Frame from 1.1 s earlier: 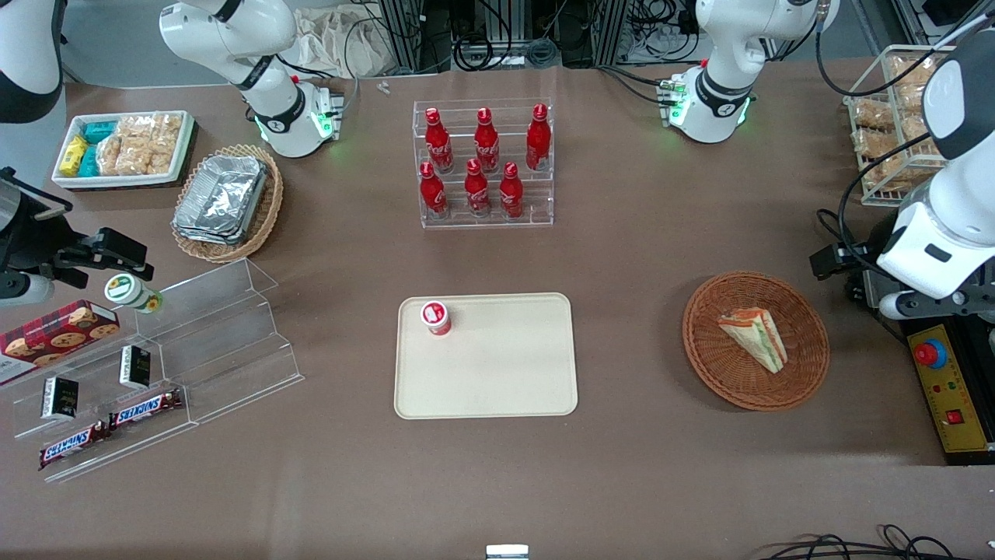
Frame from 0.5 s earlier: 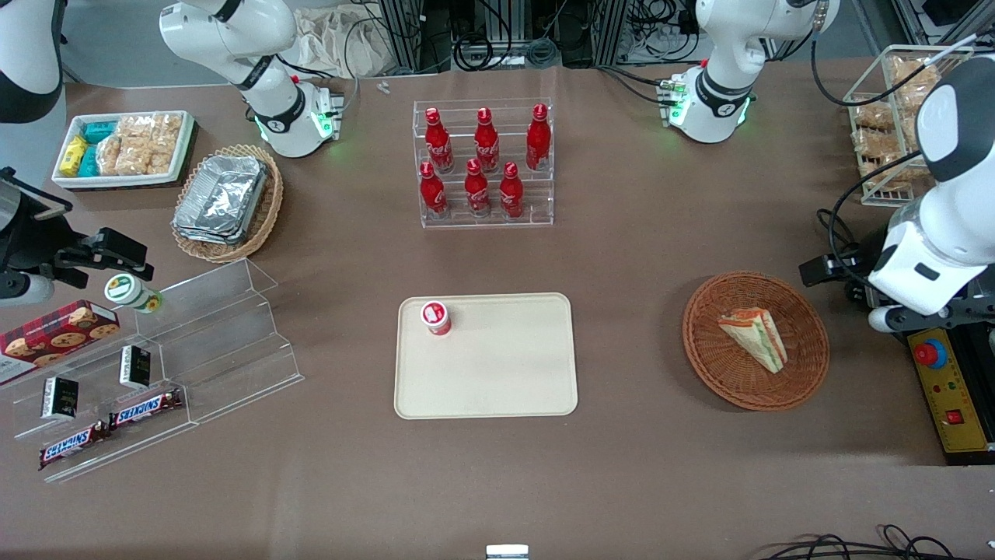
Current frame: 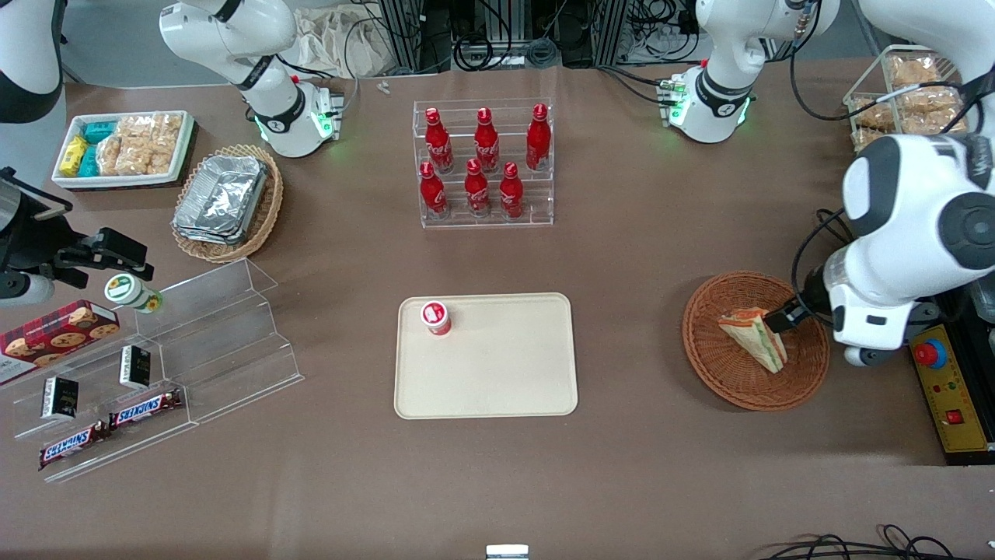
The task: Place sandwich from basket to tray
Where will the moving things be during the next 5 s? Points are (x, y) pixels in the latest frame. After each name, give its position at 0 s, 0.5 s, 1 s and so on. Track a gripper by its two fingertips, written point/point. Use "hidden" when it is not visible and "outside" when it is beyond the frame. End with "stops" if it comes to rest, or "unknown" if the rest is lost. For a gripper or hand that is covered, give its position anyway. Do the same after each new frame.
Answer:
wrapped triangular sandwich: (756, 338) (756, 338) (756, 338) (756, 338) (756, 338) (760, 338) (775, 338) (739, 341) (619, 355) (544, 364) (541, 363)
gripper: (774, 323)/(813, 293) (748, 336)/(779, 305) (735, 335)/(765, 305) (740, 333)/(769, 303) (745, 330)/(766, 308) (752, 326)/(758, 320) (779, 328)/(786, 324) (726, 313)/(735, 311) (595, 330)/(603, 330) (525, 343)/(532, 343) (525, 346)/(541, 345)

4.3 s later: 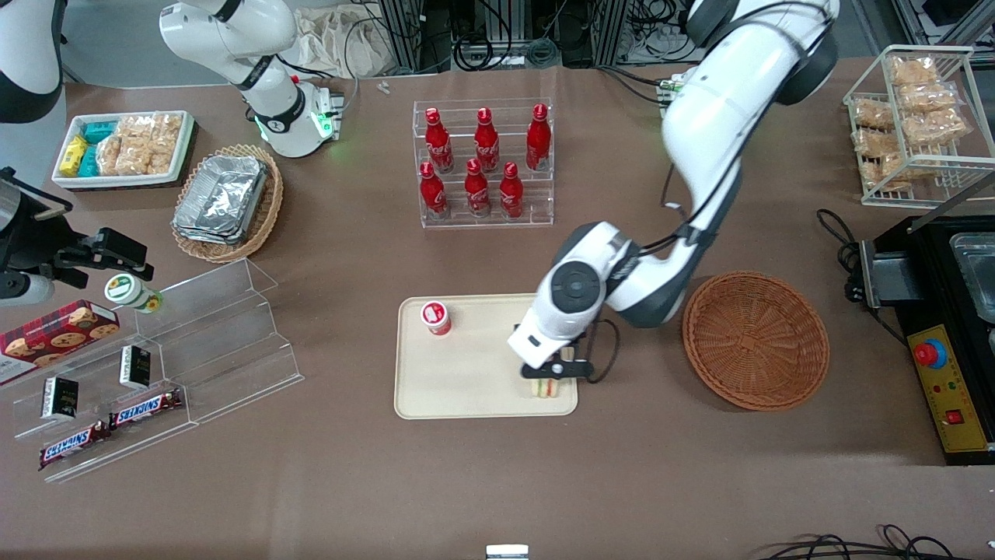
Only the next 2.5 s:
gripper: (539, 343)/(546, 342) (527, 345)/(536, 344) (531, 349)/(566, 346) (617, 340)/(671, 330) (715, 279)/(768, 264) (763, 244)/(818, 235)

